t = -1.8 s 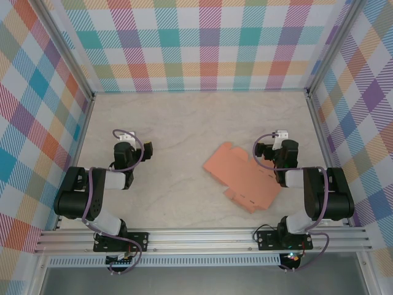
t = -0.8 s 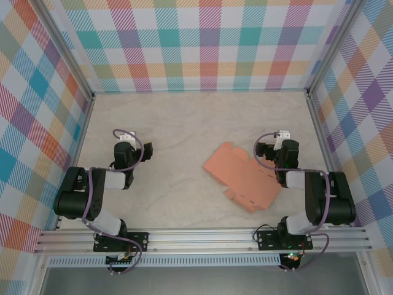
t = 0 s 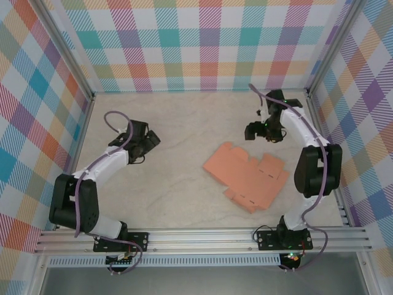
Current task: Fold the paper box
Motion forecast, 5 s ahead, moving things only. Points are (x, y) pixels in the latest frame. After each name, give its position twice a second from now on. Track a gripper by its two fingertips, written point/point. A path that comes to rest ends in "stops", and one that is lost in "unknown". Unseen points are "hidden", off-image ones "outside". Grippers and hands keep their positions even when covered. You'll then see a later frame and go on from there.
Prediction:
salmon paper box: (246, 176) (246, 177) (242, 176) (232, 173) (231, 174) (230, 175) (226, 172) (216, 165) (211, 162) (211, 163) (215, 169)
robot's left gripper: (136, 153)/(153, 140) (151, 163)/(169, 153) (145, 171)/(164, 161) (160, 155)/(178, 147) (169, 146)/(187, 140) (161, 145)/(179, 140) (156, 142)/(173, 135) (155, 146)/(172, 139) (155, 146)/(173, 141) (156, 143)/(174, 139) (166, 137)/(181, 136)
robot's right gripper: (249, 139)/(267, 139) (240, 151)/(251, 151) (238, 154)/(241, 154) (229, 143)/(236, 143) (233, 155)/(241, 151) (238, 161)/(243, 158) (224, 161)/(224, 160) (202, 141)/(203, 131) (243, 146)/(250, 141) (235, 154)/(237, 153) (224, 143)/(224, 142)

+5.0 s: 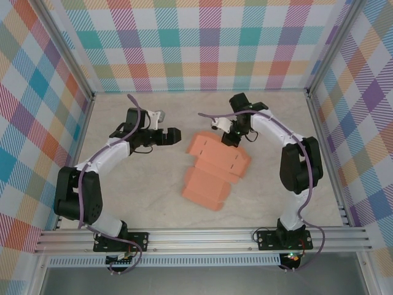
salmon paper box: (215, 169) (220, 170) (219, 168) (216, 160) (217, 159) (218, 158) (220, 160) (222, 162) (223, 163) (223, 165) (223, 167)
robot's left gripper: (167, 137)/(182, 136) (180, 144)/(192, 145) (168, 142)/(182, 143) (160, 142)/(176, 146) (164, 140)/(181, 144) (177, 143)/(191, 144) (183, 144)/(196, 145) (185, 151)/(197, 155) (190, 150)/(202, 158) stops
robot's right gripper: (224, 142)/(224, 142) (221, 140)/(221, 138) (216, 139)/(216, 138) (210, 135)/(210, 134) (211, 137)/(211, 135) (210, 137)/(210, 135) (210, 139)/(210, 138) (212, 142)/(213, 141) (213, 144)/(213, 143) (214, 147)/(214, 146) (213, 148)/(214, 147)

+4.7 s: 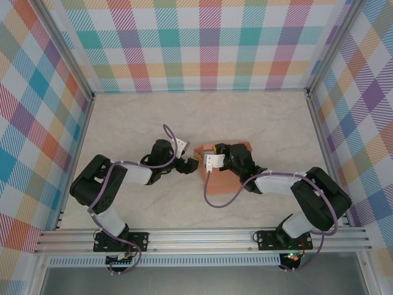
salmon paper box: (223, 167) (223, 167) (223, 168) (221, 171) (220, 173) (217, 168) (215, 167) (213, 165) (211, 164) stops
robot's left gripper: (185, 152)/(198, 160) (187, 151)/(199, 159) (193, 152)/(203, 158) (200, 154)/(207, 160) (196, 155)/(205, 163) (193, 155)/(198, 160) (194, 153)/(199, 157) (194, 151)/(199, 154) (193, 148)/(199, 151) (195, 149)/(198, 150) (198, 147)/(201, 148)
robot's right gripper: (214, 148)/(214, 147) (213, 148)/(213, 147) (213, 148)/(214, 146) (212, 149)/(212, 148) (211, 148)/(211, 147) (209, 144)/(209, 143) (209, 144)/(209, 142) (208, 144)/(208, 143) (206, 143)/(206, 142) stops

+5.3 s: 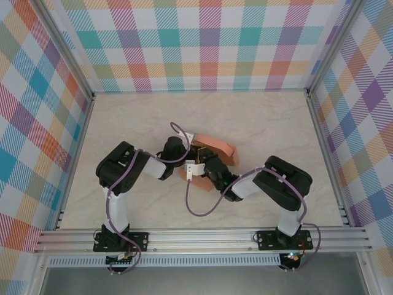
salmon paper box: (209, 160) (204, 155) (200, 152) (197, 147) (195, 138) (196, 136) (197, 135) (197, 137) (196, 139) stops
robot's left gripper: (200, 147)/(201, 147) (195, 144)/(196, 145) (190, 144)/(190, 144) (187, 141)/(188, 141) (189, 139)/(189, 139) (191, 138)/(192, 137) (192, 140)/(193, 140) (192, 138)/(193, 138) (191, 142)/(192, 141) stops
robot's right gripper: (200, 153)/(200, 149) (218, 146)/(225, 137) (236, 136)/(244, 131) (232, 152)/(238, 145) (231, 143)/(240, 134) (217, 134)/(223, 127) (215, 133)/(222, 127) (228, 142)/(236, 132) (230, 127)/(235, 119) (218, 134)/(222, 129) (213, 133)/(218, 130)

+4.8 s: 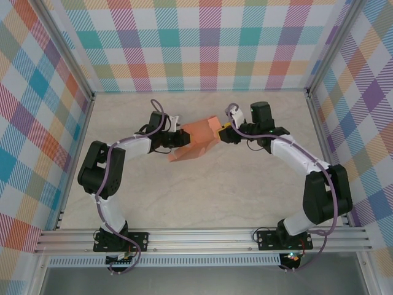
salmon paper box: (194, 139) (193, 142) (190, 142) (188, 141) (187, 142) (189, 144) (193, 145) (198, 146) (203, 150) (207, 152) (208, 157)
robot's left gripper: (191, 140)/(192, 140) (188, 141)/(189, 141) (185, 141)/(186, 141) (176, 140)/(176, 140) (174, 141)/(175, 141) (174, 141)/(175, 141) (176, 142)/(177, 142) (179, 144)/(180, 144) (182, 146)/(189, 144) (173, 145)/(187, 143) (175, 142)/(189, 142)
robot's right gripper: (217, 133)/(221, 129) (211, 134)/(217, 129) (209, 135)/(216, 130) (202, 135)/(208, 131) (202, 134)/(207, 131) (202, 133)/(207, 129) (203, 133)/(209, 129) (206, 132)/(210, 130) (211, 130)/(214, 129) (215, 135)/(216, 134) (203, 143)/(204, 142)

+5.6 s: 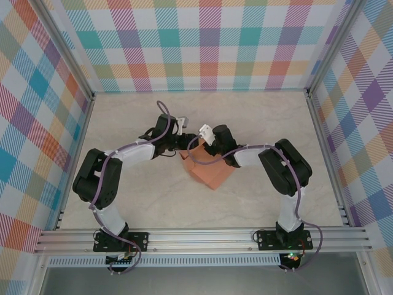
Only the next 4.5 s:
robot's left gripper: (190, 142)/(198, 142) (194, 139)/(200, 140) (191, 137)/(196, 137) (188, 144)/(194, 144) (182, 147)/(190, 147) (174, 142)/(184, 140) (184, 144)/(194, 145) (192, 144)/(199, 149) (196, 150)/(200, 154) (196, 156)/(199, 159)
robot's right gripper: (206, 141)/(209, 137) (209, 141)/(215, 135) (215, 142)/(222, 136) (192, 161)/(196, 151) (194, 154)/(199, 144) (225, 122)/(241, 124) (227, 138)/(241, 139) (235, 133)/(249, 135) (237, 133)/(251, 134) (238, 130)/(251, 132)

